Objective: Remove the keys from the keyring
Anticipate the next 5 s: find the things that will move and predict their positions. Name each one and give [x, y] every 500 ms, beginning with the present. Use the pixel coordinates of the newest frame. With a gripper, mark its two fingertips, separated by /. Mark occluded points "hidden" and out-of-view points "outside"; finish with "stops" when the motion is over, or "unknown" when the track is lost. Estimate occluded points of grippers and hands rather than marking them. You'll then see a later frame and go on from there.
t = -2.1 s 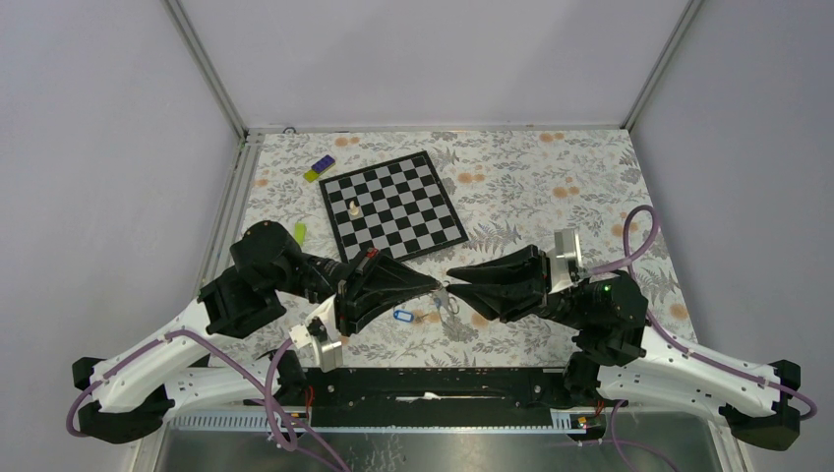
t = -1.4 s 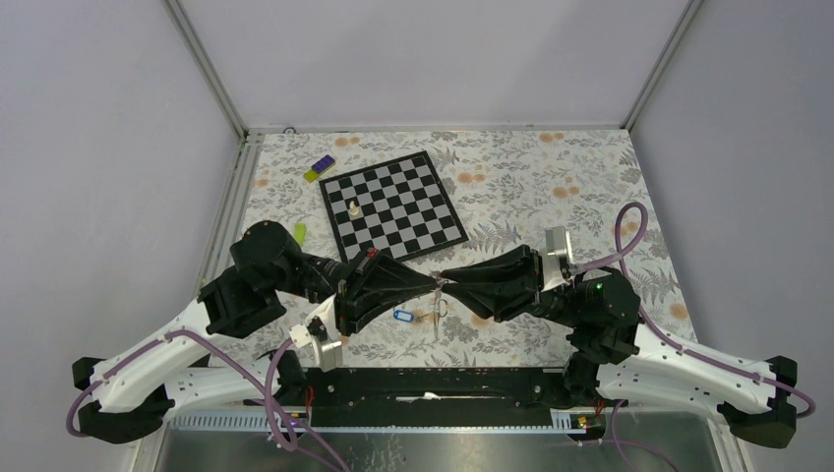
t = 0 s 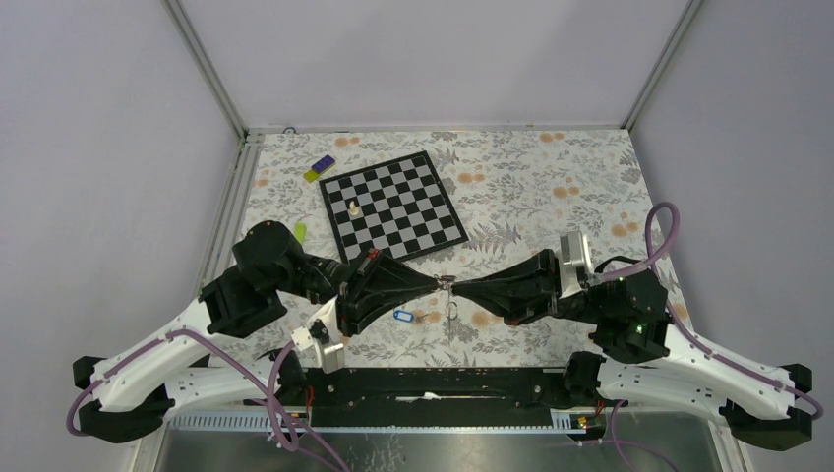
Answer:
metal keyring with keys and carabiner: [450, 303] [451, 306] [447, 293] [443, 279] [447, 274] [447, 276] [444, 274] [440, 275] [439, 288] [441, 308] [440, 303]

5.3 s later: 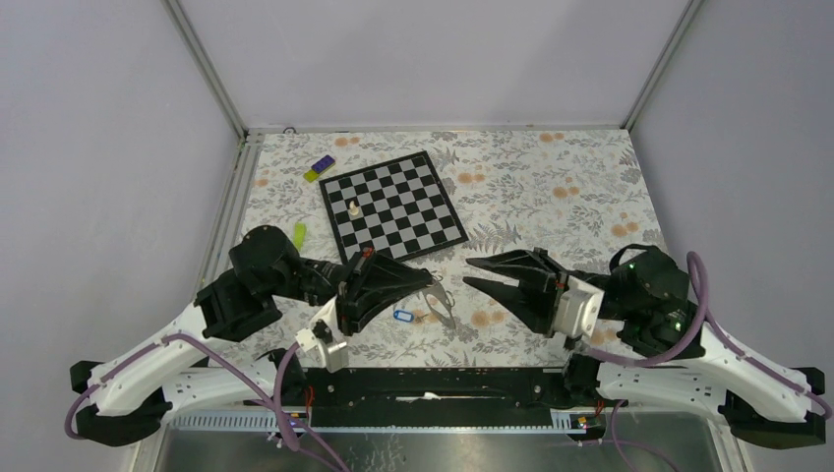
metal keyring with keys and carabiner: [439, 299] [433, 300] [431, 302] [436, 301] [430, 302] [431, 303] [437, 303] [438, 296] [439, 283] stops
robot's right gripper: [461, 277]/[464, 262] [445, 274]/[450, 249] [442, 280]/[444, 263] [437, 280]/[438, 267] [435, 283]/[436, 274] [436, 279]/[436, 279] [440, 282]/[440, 282] stops

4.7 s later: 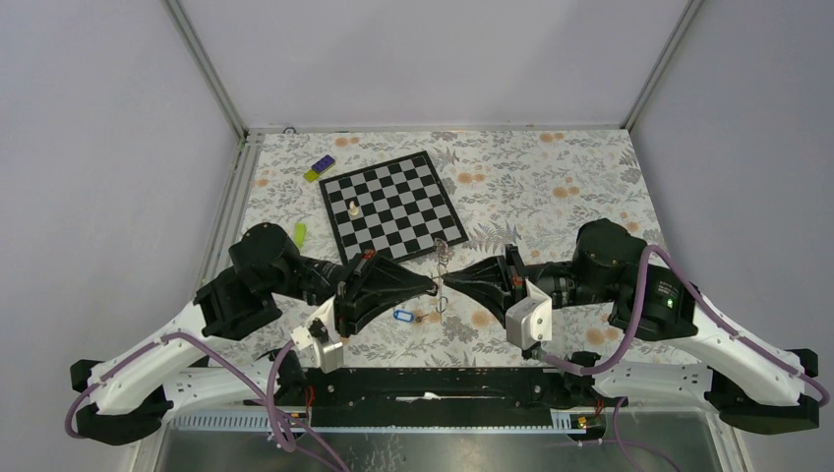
metal keyring with keys and carabiner: [440, 278] [438, 284] [434, 291] [437, 293] [439, 295] [441, 296] [444, 297] [452, 299] [459, 296] [458, 289] [457, 285]
robot's left gripper: [433, 288]/[433, 288] [434, 296]/[434, 296] [435, 304]/[435, 305] [437, 305]/[437, 305] [438, 307]/[438, 307] [441, 310]/[441, 310] [439, 309]/[438, 309] [438, 306]/[438, 306] [440, 295]/[440, 295] [442, 288]/[442, 289] [440, 284]/[440, 285]
robot's right gripper: [444, 279]/[444, 279] [444, 288]/[444, 288] [442, 298]/[442, 298] [443, 299]/[443, 299] [442, 302]/[442, 302] [444, 304]/[444, 304] [443, 306]/[443, 306] [443, 302]/[443, 302] [451, 298]/[451, 298] [452, 297]/[452, 297] [450, 291]/[450, 291]

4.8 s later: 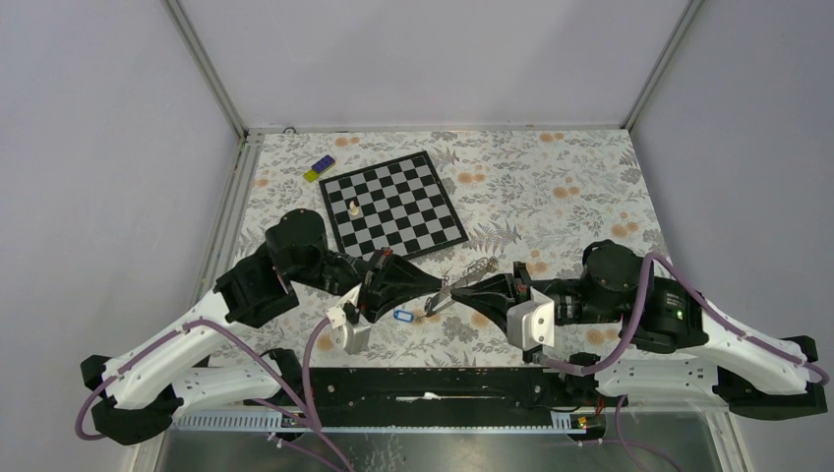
metal keyring with keys and carabiner: [457, 286] [455, 283] [428, 298] [436, 291] [434, 253] [423, 280] [435, 303] [439, 302] [432, 316] [427, 314] [430, 308]
robot's left gripper: [441, 286]/[441, 286] [437, 282]/[437, 283] [435, 280]/[435, 280] [434, 272]/[434, 273] [429, 222]/[430, 222] [433, 252]/[433, 252] [430, 291]/[430, 291] stops
robot's right gripper: [452, 294]/[452, 294] [450, 283]/[450, 283] [454, 289]/[456, 274] [456, 285]/[459, 271] [487, 257]/[493, 244] [462, 261]/[469, 247] [473, 261]/[481, 243] [447, 284]/[454, 261] [436, 302]/[440, 283] [431, 297]/[434, 283] [432, 297]/[435, 284]

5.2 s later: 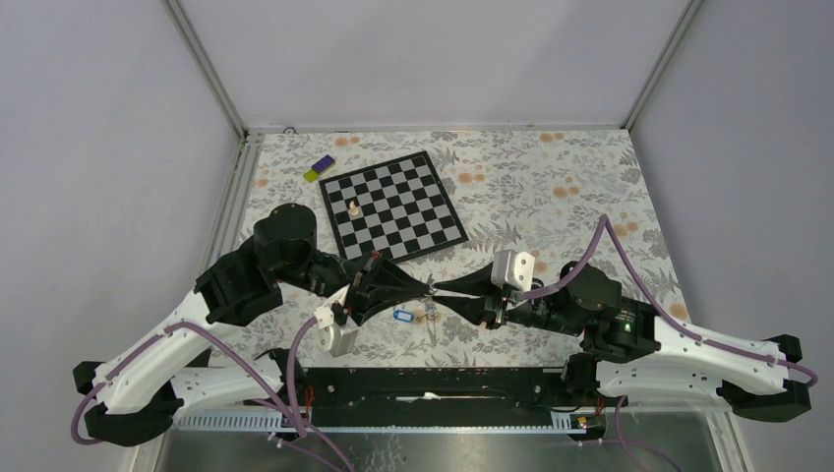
metal keyring with keys and carabiner: [431, 306] [431, 306] [437, 300] [443, 293] [444, 291] [440, 290] [448, 287] [472, 295] [478, 303] [489, 305] [490, 310]
robot's left gripper: [429, 293]/[429, 294] [429, 293]/[429, 294] [429, 290]/[429, 290] [429, 286]/[429, 286] [431, 285]/[430, 290] [433, 277]/[432, 286] [432, 273]/[431, 289] [426, 261]/[425, 308] [433, 199]/[449, 253] [442, 236]/[445, 268] [467, 278]/[466, 308]
robot's right gripper: [432, 295]/[434, 286] [432, 290]/[432, 287] [437, 286]/[437, 286] [445, 280]/[445, 280] [446, 275]/[446, 275] [445, 276]/[445, 276] [451, 271]/[451, 271] [474, 285]/[474, 285] [483, 293]/[483, 293] [498, 302]/[498, 302] [496, 308]/[496, 308]

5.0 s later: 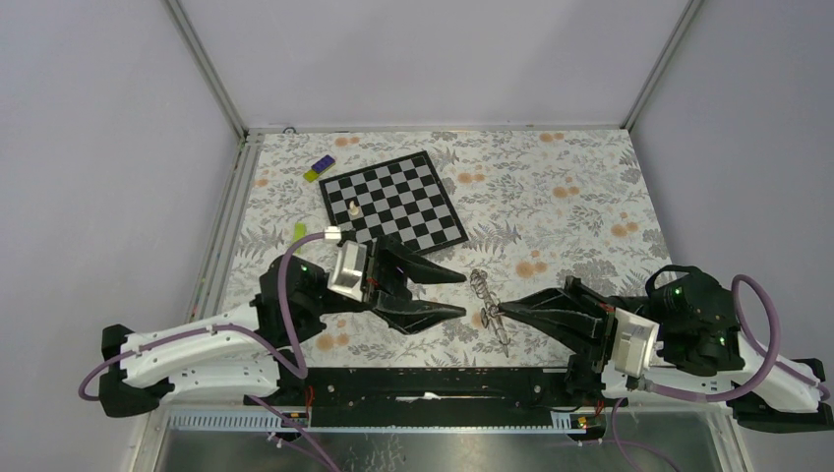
metal keyring with keys and carabiner: [490, 310] [489, 314] [492, 311] [493, 309] [494, 309] [494, 310] [492, 310] [484, 310] [476, 312] [473, 317] [473, 319]
robot's left gripper: [467, 278]/[466, 308] [486, 290]/[486, 323] [492, 289]/[494, 320] [493, 299]/[493, 314] [492, 310]/[492, 312] [491, 309]/[491, 312] [487, 310]/[487, 311] [481, 306]/[481, 307] [472, 328]/[472, 329] [470, 332]/[470, 333] [468, 335]/[468, 336]
robot's right gripper: [496, 308]/[496, 308] [495, 310]/[495, 310] [493, 311]/[493, 311] [492, 309]/[492, 309] [496, 308]/[496, 308] [500, 309]/[500, 309] [499, 310]/[499, 310] [490, 312]/[490, 312] [479, 317]/[479, 317] [484, 328]/[484, 328] [480, 331]/[480, 331]

